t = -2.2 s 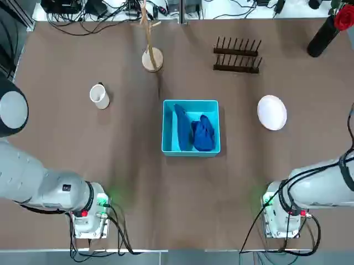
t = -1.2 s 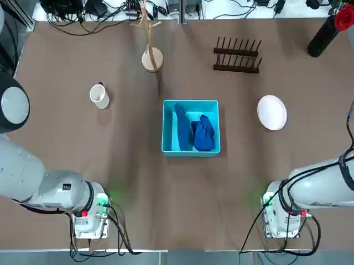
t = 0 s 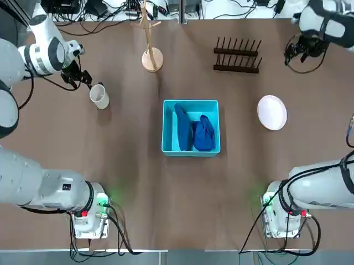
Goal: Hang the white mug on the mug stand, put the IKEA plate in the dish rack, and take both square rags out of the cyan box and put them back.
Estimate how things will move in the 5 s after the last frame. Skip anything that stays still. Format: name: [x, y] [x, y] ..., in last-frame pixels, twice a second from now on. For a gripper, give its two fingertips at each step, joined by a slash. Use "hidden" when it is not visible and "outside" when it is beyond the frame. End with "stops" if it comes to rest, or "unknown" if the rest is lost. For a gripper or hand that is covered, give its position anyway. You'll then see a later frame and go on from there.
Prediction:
white mug: [100, 96] [100, 96] [100, 96] [100, 91] [103, 65] [112, 39] [119, 31] [124, 31] [127, 32] [131, 34] [134, 35]
white round plate: [272, 113] [272, 113] [272, 113] [272, 113] [272, 113] [273, 112] [274, 112] [272, 102] [280, 86] [282, 62] [281, 40]
left gripper: [76, 88]/[91, 88] [84, 97]/[97, 95] [87, 100]/[97, 99] [91, 93]/[94, 92] [94, 67]/[97, 65] [104, 42]/[106, 39] [112, 34]/[114, 31] [117, 34]/[119, 31] [121, 36]/[123, 33] [124, 37]/[126, 35] [128, 38]/[130, 35]
right gripper: [286, 65]/[302, 61] [282, 79]/[296, 77] [281, 86]/[295, 83] [284, 91]/[296, 88] [280, 97]/[289, 96] [278, 102]/[284, 102] [277, 102]/[280, 103] [279, 95]/[282, 96] [290, 75]/[293, 76] [292, 48]/[295, 49] [291, 26]/[294, 27]

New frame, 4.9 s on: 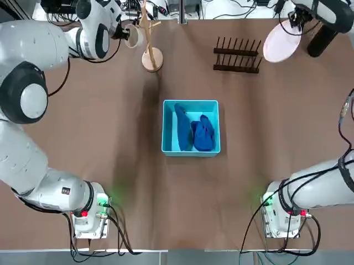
white round plate: [282, 41] [278, 38] [274, 35] [270, 33] [268, 36] [267, 37] [265, 40] [261, 45] [259, 48] [257, 49] [256, 50]
left gripper: [127, 39]/[129, 36] [129, 38]/[131, 33] [131, 37]/[133, 31] [130, 35]/[132, 28] [119, 32]/[121, 23] outside outside outside [120, 63]/[137, 67] [149, 94]/[164, 96] [171, 117]/[186, 119]
right gripper: [292, 26]/[295, 27] [285, 24]/[289, 25] [279, 23]/[282, 24] [272, 22]/[276, 23] [269, 25]/[272, 26] [268, 26]/[271, 27] [265, 29]/[269, 30] [261, 34]/[265, 35] [259, 36]/[262, 38] [256, 38]/[261, 39] [253, 36]/[262, 38]

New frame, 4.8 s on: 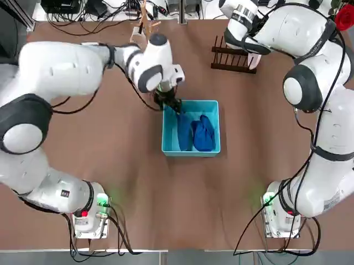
dark blue rag: [183, 128] [183, 128] [183, 129] [184, 128] [170, 102] [133, 76] [124, 78] [115, 79] [107, 81] [91, 83] [64, 93]
left gripper: [167, 113]/[181, 114] [178, 124]/[194, 126] [183, 129]/[188, 130] [183, 120]/[187, 120] [171, 96]/[175, 95] [131, 67]/[135, 66] [122, 68]/[126, 67] [113, 69]/[117, 68] [105, 71]/[108, 70] [87, 75]/[91, 74] [59, 85]/[62, 84]
right gripper: [255, 39]/[260, 40] [251, 32]/[264, 34] [275, 12]/[288, 11] outside outside [291, 14]/[313, 14] [266, 37]/[282, 38] [240, 60]/[252, 62] [213, 87]/[223, 89] [197, 109]/[209, 112] [195, 122]/[206, 125]

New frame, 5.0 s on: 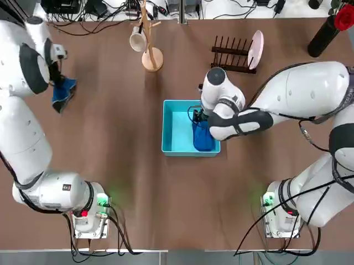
dark blue rag: [64, 93] [59, 95] [87, 84] [109, 87] [105, 93] [84, 103] [61, 107] [76, 100] [102, 90] [101, 84] [107, 82]
bright blue rag: [203, 134] [203, 134] [204, 135] [208, 121] [224, 102] [254, 80] [276, 75] [282, 88] [283, 100] [266, 105] [256, 109]
left gripper: [59, 85]/[62, 84] [59, 86]/[63, 84] [88, 79]/[92, 78] [111, 80]/[114, 79] [105, 90]/[108, 89] [80, 102]/[83, 101] [54, 107]/[57, 106] [72, 98]/[75, 97] [101, 87]/[105, 86] [100, 76]/[103, 74] [105, 69]/[109, 68]
right gripper: [195, 122]/[206, 125] [197, 129]/[205, 131] [199, 125]/[202, 127] [206, 105]/[210, 106] [222, 85]/[226, 87] [256, 61]/[259, 62] [281, 57]/[284, 59] [286, 75]/[289, 76] [286, 87]/[288, 89] [264, 93]/[267, 94] [252, 97]/[254, 98]

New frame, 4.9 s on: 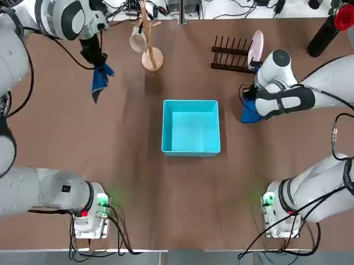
dark blue rag: [101, 79] [131, 92] [161, 105] [173, 118] [185, 131] [187, 134] stops
bright blue rag: [252, 109] [269, 107] [287, 104] [274, 100] [262, 95] [247, 97] [231, 102] [217, 108] [210, 123] [204, 134] [204, 134]
left gripper: [99, 66]/[102, 65] [130, 79]/[134, 78] [161, 92]/[165, 91] [171, 102]/[178, 101] [181, 112]/[192, 112] outside outside outside outside outside outside
right gripper: [247, 97]/[250, 99] [269, 95]/[272, 97] [291, 93]/[294, 94] [277, 87]/[280, 89] [263, 82]/[266, 83] [247, 82]/[250, 84] [230, 84]/[233, 86] [215, 89]/[219, 91] [206, 105]/[211, 107] [200, 115]/[205, 117] [203, 102]/[210, 105]

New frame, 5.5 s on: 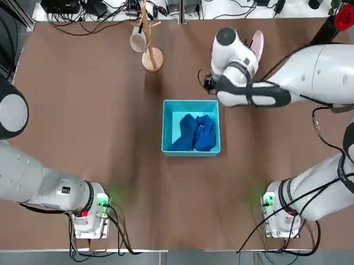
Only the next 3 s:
right gripper: [206, 88]/[216, 92] [231, 48]/[246, 53] outside outside outside outside outside

